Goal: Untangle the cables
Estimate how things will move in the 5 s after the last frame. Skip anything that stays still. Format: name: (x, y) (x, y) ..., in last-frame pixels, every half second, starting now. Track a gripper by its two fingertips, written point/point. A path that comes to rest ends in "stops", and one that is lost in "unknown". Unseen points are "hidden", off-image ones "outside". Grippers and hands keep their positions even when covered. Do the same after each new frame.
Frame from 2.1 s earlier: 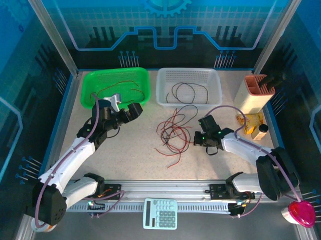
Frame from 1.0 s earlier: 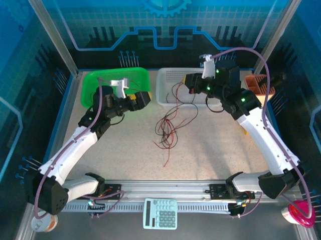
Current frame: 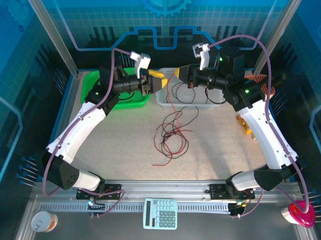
red cable: (174, 106) (162, 107) (164, 100) (166, 92) (160, 76) (143, 61) (120, 61) (110, 74) (114, 78) (117, 81) (120, 86)
robot's left gripper: (164, 76)/(167, 80) (168, 79)/(170, 83) (172, 81)/(172, 81) (170, 67)/(170, 67) (159, 39)/(160, 39) (124, 15)/(124, 15) (102, 23)/(102, 23) (91, 42)/(91, 42) (110, 67)/(110, 67) (117, 83)/(118, 83) (111, 88)/(121, 85)
robot's right gripper: (176, 71)/(176, 71) (173, 75)/(173, 75) (172, 76)/(174, 75) (168, 97)/(176, 93) (164, 110)/(166, 109) (163, 115)/(171, 113) (170, 114)/(180, 110) (181, 113)/(193, 110) (182, 116)/(193, 112) stops

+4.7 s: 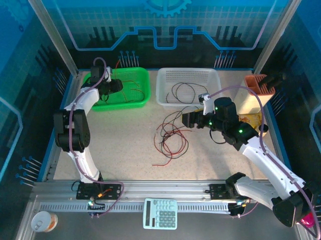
red cable: (172, 145) (172, 145) (172, 145) (172, 145) (172, 145) (172, 145) (172, 145) (172, 145) (169, 142) (163, 136) (157, 130)
red cable: (168, 139) (168, 139) (168, 139) (168, 139) (168, 139) (168, 139) (168, 139) (168, 139) (166, 137) (162, 132) (158, 128)
black cable: (174, 137) (174, 137) (174, 137) (174, 137) (174, 137) (174, 137) (174, 137) (174, 137) (171, 137) (164, 134) (156, 132)
robot's left gripper: (114, 87)/(121, 85) (109, 86)/(120, 82) (116, 78)/(127, 75) (124, 78)/(134, 76) (127, 83)/(138, 82) (117, 73)/(129, 70) (114, 89)/(126, 84) (114, 91)/(126, 86) (115, 90)/(127, 85) (115, 89)/(127, 85) (117, 92)/(128, 88)
robot's right gripper: (182, 115)/(194, 112) (182, 116)/(193, 113) (181, 116)/(193, 113) (176, 116)/(187, 114) (173, 116)/(184, 114) (161, 147)/(171, 140) (164, 161)/(176, 157) (166, 159)/(175, 160) (167, 160)/(173, 161) (169, 160)/(169, 160) (157, 127)/(157, 127)

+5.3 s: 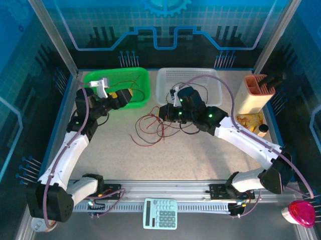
red cable: (153, 126) (155, 121) (156, 109) (157, 96) (160, 84) (161, 76) (162, 74) (160, 79) (157, 84) (154, 88) (154, 82)
black cable: (152, 130) (152, 128) (149, 127) (151, 125) (156, 121) (157, 119) (159, 119) (157, 119) stops
robot's left gripper: (121, 93)/(131, 91) (131, 96)/(140, 97) (148, 92)/(155, 95) (156, 94)/(160, 97) (157, 102)/(160, 103) (157, 104)/(161, 106) (143, 103)/(153, 109) (141, 80)/(150, 89) (150, 70)/(156, 78) (153, 70)/(158, 76) (155, 65)/(155, 66)
robot's right gripper: (159, 113)/(159, 113) (158, 101)/(158, 101) (161, 91)/(162, 91) (166, 76)/(166, 76) (175, 60)/(175, 60) (174, 53)/(174, 53) (176, 50)/(176, 50) (170, 59)/(170, 59) (166, 66)/(166, 66) (159, 72)/(159, 72) (162, 73)/(163, 74)

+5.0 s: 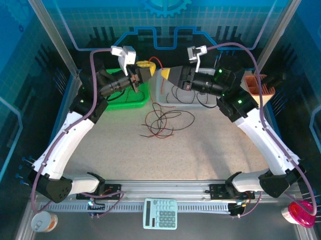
red cable: (154, 82) (151, 78) (149, 75) (144, 56) (135, 44) (126, 44) (116, 47) (108, 52) (103, 51) (97, 41) (112, 74)
black cable: (155, 119) (155, 120) (156, 119) (162, 109) (179, 102) (204, 98) (220, 99) (222, 103) stops
robot's left gripper: (155, 65)/(155, 65) (152, 55)/(152, 55) (152, 54)/(152, 54) (146, 35)/(146, 35) (132, 12)/(132, 12) (110, 5)/(110, 5) (94, 7)/(95, 7) (93, 14)/(93, 14) (87, 10)/(87, 10) (77, 8)/(77, 8) (107, 61)/(108, 61)
robot's right gripper: (162, 73)/(164, 74) (171, 98)/(179, 96) (157, 116)/(164, 111) (172, 119)/(172, 119) (178, 122)/(179, 122) (208, 121)/(209, 121) (223, 120)/(223, 120) (221, 118)/(222, 118) (221, 118)/(222, 118) (220, 118)/(220, 118) (219, 117)/(219, 117)

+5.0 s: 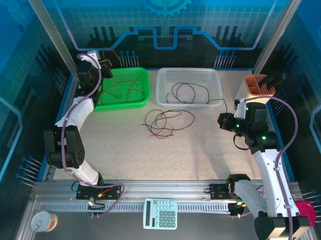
red cable: (112, 74) (112, 82) (111, 88) (109, 89) stops
black cable: (220, 103) (220, 101) (219, 101) (218, 99) (210, 96) (193, 92) (178, 89) (179, 89) (178, 91) stops
robot's left gripper: (107, 61)/(107, 61) (108, 72)/(109, 72) (107, 87)/(108, 87) (101, 89)/(114, 89) (103, 78)/(120, 76) (113, 64)/(131, 61) (111, 76)/(128, 71) (111, 80)/(127, 75) (116, 85)/(132, 81) (119, 92)/(134, 88) (123, 119)/(138, 115)
robot's right gripper: (219, 117)/(219, 117) (218, 114)/(219, 114) (218, 112)/(219, 112) (218, 109)/(218, 109) (217, 95)/(218, 95) (201, 66)/(202, 66) (184, 79)/(185, 79) (191, 92)/(192, 92) (187, 98)/(197, 100) (190, 86)/(202, 88) (177, 113)/(189, 112)

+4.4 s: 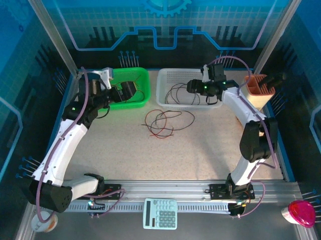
red cable: (159, 125) (159, 125) (159, 125) (159, 125) (159, 125) (159, 125) (159, 126) (159, 126) (159, 126) (158, 129) (156, 137)
black cable: (170, 121) (170, 121) (170, 121) (170, 121) (170, 121) (170, 121) (169, 122) (169, 122) (169, 122) (166, 124) (155, 125)
robot's left gripper: (118, 90)/(134, 86) (121, 112)/(136, 108) (131, 129)/(142, 122) (106, 122)/(119, 110) (101, 124)/(112, 111) (101, 124)/(113, 112) (102, 125)/(114, 113) (102, 124)/(114, 112) (103, 124)/(114, 112) (103, 124)/(115, 112) (109, 111)/(120, 102)
robot's right gripper: (189, 88)/(201, 90) (179, 103)/(190, 103) (170, 125)/(181, 123) (144, 125)/(152, 120) (140, 129)/(147, 122) (142, 129)/(147, 123) (144, 127)/(146, 124) (143, 127)/(147, 123) (144, 127)/(148, 124) (145, 125)/(146, 125) (141, 95)/(141, 95)

